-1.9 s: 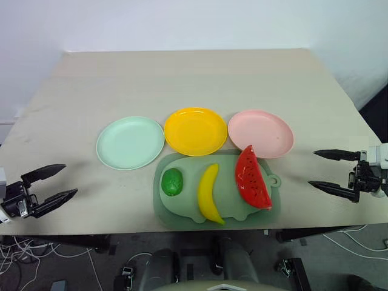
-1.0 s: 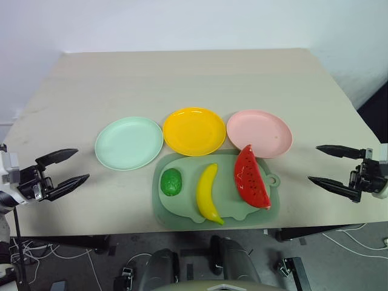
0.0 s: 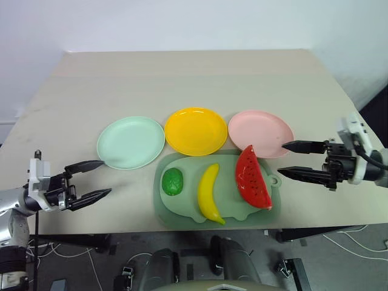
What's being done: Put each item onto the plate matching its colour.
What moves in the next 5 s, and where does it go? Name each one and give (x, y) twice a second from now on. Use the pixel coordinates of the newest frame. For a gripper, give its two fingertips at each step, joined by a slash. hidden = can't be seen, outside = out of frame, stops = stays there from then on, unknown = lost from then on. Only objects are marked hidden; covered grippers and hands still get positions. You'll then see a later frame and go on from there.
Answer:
red watermelon slice: (251, 179) (251, 179) (252, 183) (252, 185) (261, 136) (265, 129) (266, 124) stops
left gripper: (104, 162)/(112, 189) (116, 164)/(125, 191) (122, 165)/(132, 190) (123, 164)/(133, 189) (123, 166)/(133, 191) (122, 164)/(133, 189) (122, 164)/(133, 189) (120, 164)/(131, 190) (117, 169)/(129, 194) (113, 175)/(127, 199) (114, 173)/(127, 198)
right gripper: (282, 145)/(277, 170) (261, 158)/(248, 171) (254, 173)/(240, 187) (251, 181)/(239, 192) (257, 137)/(246, 145) (263, 127)/(253, 136) (272, 112)/(257, 128) (257, 88)/(251, 116) (226, 133)/(232, 159) (195, 177)/(214, 202) (194, 185)/(211, 202)

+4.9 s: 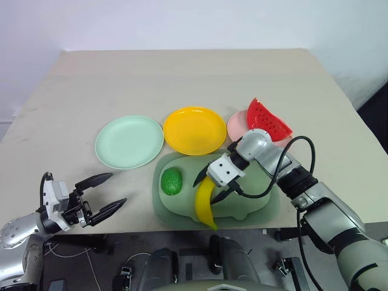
yellow banana: (205, 200) (207, 191) (195, 143) (189, 124) (193, 127) (194, 127) stops
green lime: (172, 182) (172, 182) (172, 182) (172, 182) (172, 182) (172, 182) (173, 181) (175, 182) (176, 182) (167, 172) (146, 152)
left gripper: (113, 173)/(127, 199) (116, 170)/(129, 195) (119, 169)/(131, 194) (119, 170)/(132, 194) (122, 166)/(134, 191) (130, 161)/(142, 187) (156, 153)/(174, 173) (170, 160)/(193, 177) (173, 169)/(195, 182) (164, 161)/(184, 171) (143, 141)/(163, 151)
right gripper: (193, 187)/(210, 203) (200, 177)/(213, 193) (196, 134)/(197, 147) (194, 117)/(190, 129) (223, 117)/(224, 141) (283, 138)/(283, 167) (303, 150)/(301, 178) (298, 151)/(295, 179) (295, 152)/(292, 180) (293, 152)/(289, 179) (290, 149)/(285, 177)

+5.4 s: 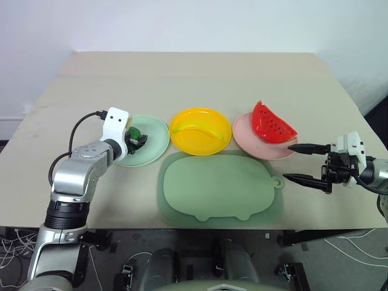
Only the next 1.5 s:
left gripper: (127, 127)/(147, 136) (119, 126)/(142, 139) (78, 129)/(103, 145) (68, 165)/(86, 183)
right gripper: (287, 147)/(283, 175) (286, 147)/(281, 175) (294, 148)/(287, 175) (319, 156)/(309, 181)

